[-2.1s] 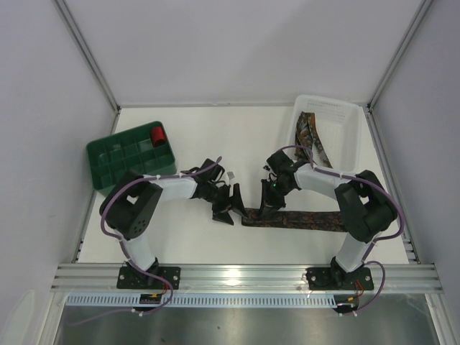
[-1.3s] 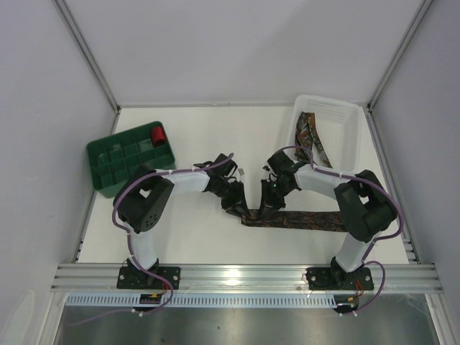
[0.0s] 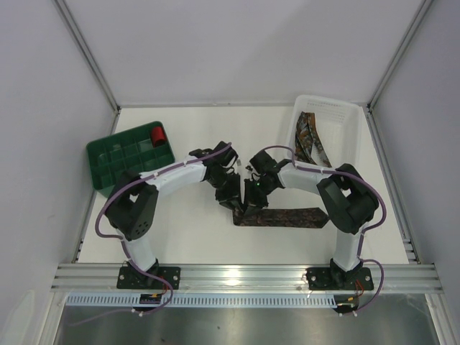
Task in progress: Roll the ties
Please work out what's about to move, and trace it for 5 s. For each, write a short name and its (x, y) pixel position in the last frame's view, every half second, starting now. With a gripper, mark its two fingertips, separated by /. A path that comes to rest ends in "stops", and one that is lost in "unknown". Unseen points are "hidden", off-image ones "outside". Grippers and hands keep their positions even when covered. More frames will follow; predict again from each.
robot's left gripper: (239, 211)/(242, 210) (246, 215)/(249, 214) (250, 216)/(253, 216) (250, 215)/(263, 213) (237, 213)/(251, 211) (230, 222)/(245, 217) (234, 224)/(249, 217) (240, 221)/(253, 215) (246, 219)/(250, 217) (239, 217)/(243, 216) (246, 211)/(250, 211)
robot's right gripper: (242, 216)/(242, 216) (247, 221)/(247, 221) (257, 213)/(257, 213) (266, 211)/(266, 211) (257, 204)/(257, 204) (259, 213)/(259, 213) (262, 216)/(262, 216) (262, 216)/(262, 216) (260, 216)/(260, 216) (251, 217)/(251, 217) (248, 219)/(248, 219)

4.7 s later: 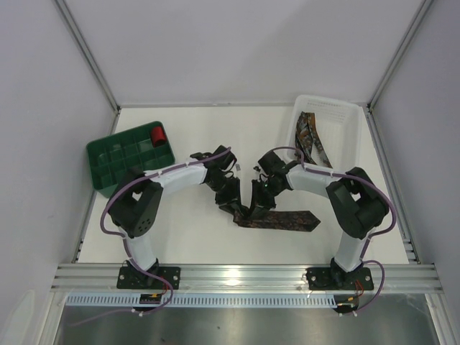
robot's left gripper: (239, 215)/(243, 214) (247, 213)/(251, 212) (248, 216)/(252, 215) (249, 219)/(262, 218) (253, 214)/(269, 212) (246, 203)/(260, 201) (236, 215)/(251, 212) (234, 199)/(252, 202) (245, 196)/(257, 214) (253, 201)/(259, 221) (253, 208)/(259, 228)
robot's right gripper: (249, 216)/(249, 216) (250, 219)/(250, 219) (253, 220)/(253, 220) (267, 214)/(267, 214) (269, 214)/(269, 214) (269, 207)/(269, 207) (260, 208)/(260, 208) (264, 215)/(264, 215) (282, 195)/(282, 195) (299, 205)/(299, 205) (298, 207)/(298, 207)

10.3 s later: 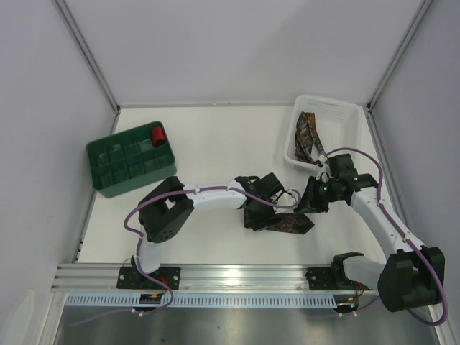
robot's left gripper: (258, 212)/(262, 229) (260, 214)/(264, 227) (260, 212)/(266, 233) (256, 202)/(265, 224) (219, 179)/(237, 188) (220, 207)/(232, 204) (222, 223)/(235, 219) (228, 218)/(242, 215) (226, 218)/(245, 213) (229, 222)/(245, 216) (232, 221)/(247, 215)
robot's right gripper: (295, 211)/(295, 211) (295, 210)/(295, 210) (294, 211)/(294, 211) (288, 208)/(291, 210) (271, 213)/(278, 217) (265, 212)/(273, 216) (263, 213)/(271, 217) (263, 218)/(270, 222) (265, 214)/(275, 218) (261, 218)/(270, 221) (260, 223)/(268, 228)

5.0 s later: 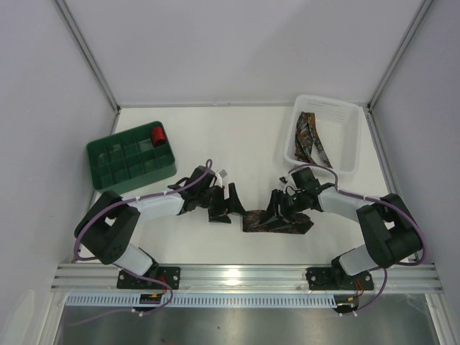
dark patterned tie: (277, 223) (277, 223) (276, 223) (275, 224) (275, 224) (277, 231) (281, 234) (289, 237) (292, 237) (295, 238) (296, 238)
robot's left gripper: (232, 221)/(247, 215) (235, 221)/(249, 214) (237, 223)/(250, 217) (238, 223)/(251, 216) (242, 225)/(254, 219) (252, 220)/(264, 214) (260, 224)/(272, 220) (272, 227)/(285, 224) (280, 231)/(293, 228) (287, 233)/(302, 231) (281, 206)/(295, 211)
robot's right gripper: (260, 223)/(268, 228) (263, 204)/(272, 207) (263, 210)/(265, 211) (263, 218)/(264, 219) (263, 219)/(264, 219) (266, 224)/(266, 225) (272, 229)/(272, 230) (280, 231)/(281, 232) (295, 236)/(297, 236) (308, 231)/(310, 232) (301, 221)/(304, 223)

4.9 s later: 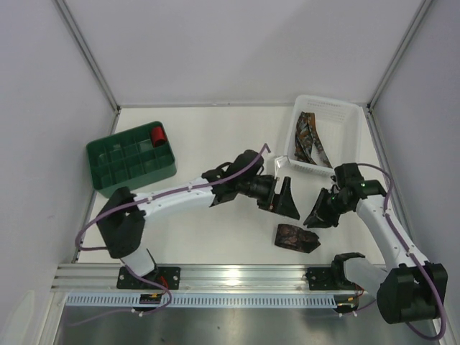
dark patterned tie: (296, 238) (297, 238) (293, 236) (291, 231) (289, 227) (286, 223) stops
robot's left gripper: (285, 214)/(299, 217) (265, 200)/(281, 204) (253, 208)/(268, 209) (250, 206)/(266, 207) (257, 199)/(272, 202) (259, 210)/(274, 209) (259, 217)/(274, 215) (264, 215)/(279, 213) (271, 217)/(283, 215) (274, 217)/(281, 215) (277, 217)/(278, 217)
robot's right gripper: (305, 223)/(307, 225) (299, 234)/(305, 238) (297, 243)/(304, 247) (293, 227)/(300, 231) (291, 225)/(297, 228) (288, 222)/(293, 224) (286, 221)/(291, 224) stops

